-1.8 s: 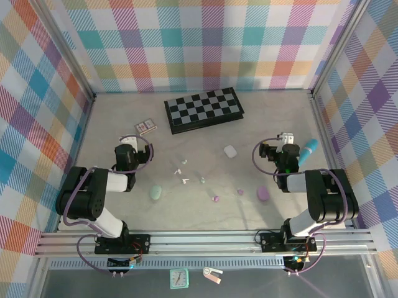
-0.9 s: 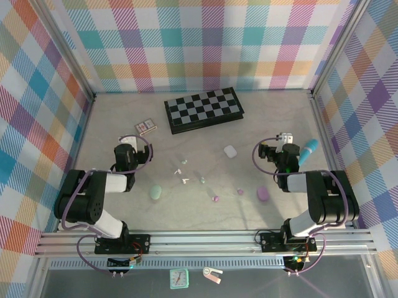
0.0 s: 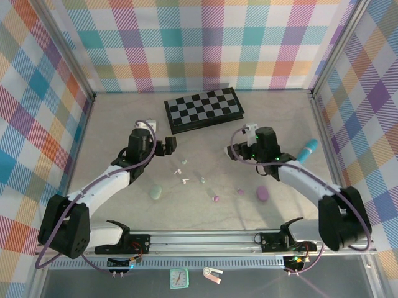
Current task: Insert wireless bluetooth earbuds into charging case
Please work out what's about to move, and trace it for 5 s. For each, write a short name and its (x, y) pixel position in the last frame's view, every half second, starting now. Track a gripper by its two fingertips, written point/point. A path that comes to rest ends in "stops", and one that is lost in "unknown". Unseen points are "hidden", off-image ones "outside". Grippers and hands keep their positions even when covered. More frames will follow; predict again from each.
white charging case: (230, 151) (230, 151) hidden hidden (215, 149) (210, 149) (206, 149) (206, 148) (208, 143) (210, 141) (212, 141)
robot's left gripper: (152, 136)/(173, 138) (155, 137)/(175, 139) (155, 138)/(176, 140) (156, 138)/(176, 140) (161, 138)/(180, 141) (183, 144)/(192, 143) (202, 148)/(206, 147) (206, 148)/(208, 147) (206, 142)/(207, 144) (209, 141)/(209, 143) (209, 140)/(209, 143)
robot's right gripper: (233, 145)/(253, 138) (224, 150)/(242, 144) (225, 154)/(236, 150) (226, 155)/(234, 152) (222, 152)/(228, 147) (212, 153)/(216, 145) (209, 154)/(212, 146) (210, 154)/(213, 145) (215, 147)/(221, 133) (217, 144)/(217, 134) (217, 139)/(217, 137)

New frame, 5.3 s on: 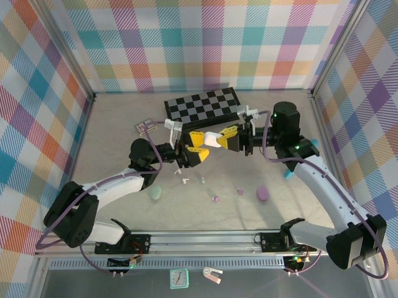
white charging case: (213, 140) (210, 143) (208, 147) (205, 150) (201, 153) (190, 152) (164, 135) (149, 127) (143, 124) stops
robot's left gripper: (210, 139)/(209, 152) (208, 148)/(209, 160) (209, 153)/(209, 158) (209, 154)/(209, 158) (204, 158)/(205, 162) (193, 159)/(193, 163) (167, 141)/(169, 143) (149, 130)/(152, 132) (145, 129)/(148, 131) stops
robot's right gripper: (219, 137)/(220, 134) (214, 142)/(214, 139) (210, 147)/(211, 144) (210, 149)/(211, 137) (207, 139)/(211, 125) (215, 126)/(227, 121) (199, 146)/(211, 143) (182, 169)/(190, 164) (180, 178)/(186, 172) (182, 182)/(187, 177) (181, 180)/(188, 176)

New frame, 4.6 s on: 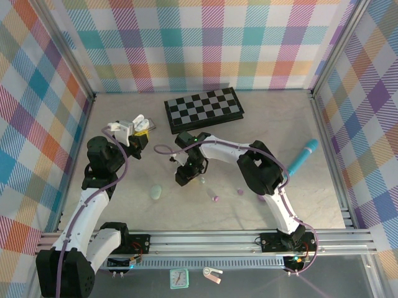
white charging case: (141, 124) (141, 124) (141, 125) (141, 125) (141, 126) (141, 126) (143, 127) (153, 132) (162, 136) (179, 146) (185, 153)
robot's left gripper: (144, 129)/(147, 130) (143, 130)/(146, 131) (143, 130)/(146, 132) (143, 130)/(146, 132) (144, 131)/(147, 133) (144, 132)/(147, 133) (144, 132)/(147, 133) (145, 133)/(148, 134) (163, 140)/(165, 142) (181, 152)/(182, 155) (187, 161)/(187, 164)
robot's right gripper: (181, 183)/(187, 179) (180, 178)/(186, 174) (181, 181)/(185, 178) (182, 182)/(185, 180) (182, 183)/(185, 181) (182, 185)/(185, 182) (183, 186)/(186, 184) (188, 180)/(189, 178) (197, 156)/(198, 154) (204, 143)/(205, 141) (199, 147)/(200, 144)

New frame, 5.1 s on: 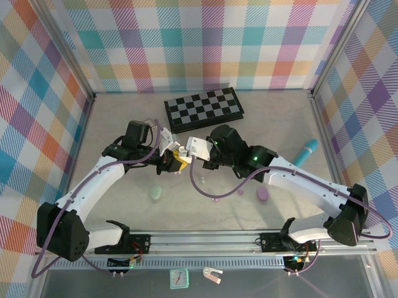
robot's right gripper: (198, 148)/(198, 145) (198, 151)/(198, 149) (198, 152)/(198, 149) (196, 155)/(196, 151) (198, 157)/(201, 143) (215, 133)/(226, 128) (192, 151)/(201, 151) (177, 164)/(184, 165) (178, 167)/(184, 167) (175, 166)/(182, 166) (174, 170)/(180, 170)

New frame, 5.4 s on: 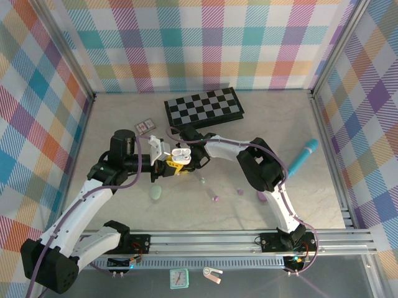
white earbud: (185, 158) (185, 158) (187, 157) (188, 157) (188, 157) hidden hidden hidden hidden hidden (185, 150)
white earbud: (178, 173) (180, 173) (188, 161) (196, 149) (196, 143) (187, 147) (180, 151) stops
robot's left gripper: (182, 162)/(182, 166) (182, 162)/(182, 166) (183, 162)/(184, 165) (185, 162)/(185, 165) (185, 162)/(185, 166) (185, 162)/(186, 165) (185, 161)/(186, 164) (185, 158)/(185, 161) (184, 156)/(185, 159) stops
robot's right gripper: (176, 170)/(179, 170) (182, 169)/(185, 169) (212, 145)/(215, 145) (208, 139)/(211, 137) (199, 140)/(201, 137) (191, 144)/(193, 141) (184, 146)/(186, 143) (184, 146)/(186, 143) (183, 147)/(184, 144) (180, 153)/(183, 146) (188, 144)/(198, 131)

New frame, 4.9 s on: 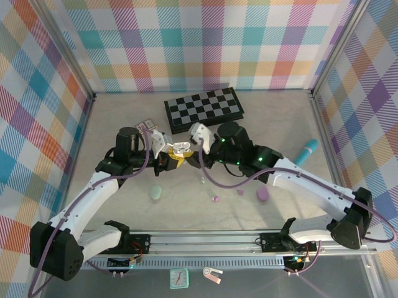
white charging case: (182, 150) (179, 149) (176, 150) (176, 152) (177, 153) (177, 154) (177, 154) (185, 150) (204, 140) (226, 136) (239, 138)
robot's left gripper: (182, 156)/(183, 159) (178, 153)/(179, 156) (175, 154)/(177, 157) (174, 155)/(176, 158) (175, 153)/(176, 157) (177, 156)/(178, 159) (177, 156)/(178, 159) (176, 154)/(178, 160) (174, 146)/(180, 159) (195, 146)/(204, 162) (214, 147)/(225, 165)
robot's right gripper: (187, 150)/(194, 137) (180, 131)/(190, 120) (172, 139)/(182, 128) (175, 145)/(183, 132) (189, 150)/(197, 134) (189, 156)/(188, 136) (183, 155)/(182, 146) (183, 151)/(183, 150) (200, 146)/(200, 145) (234, 137)/(235, 137) (242, 140)/(244, 141)

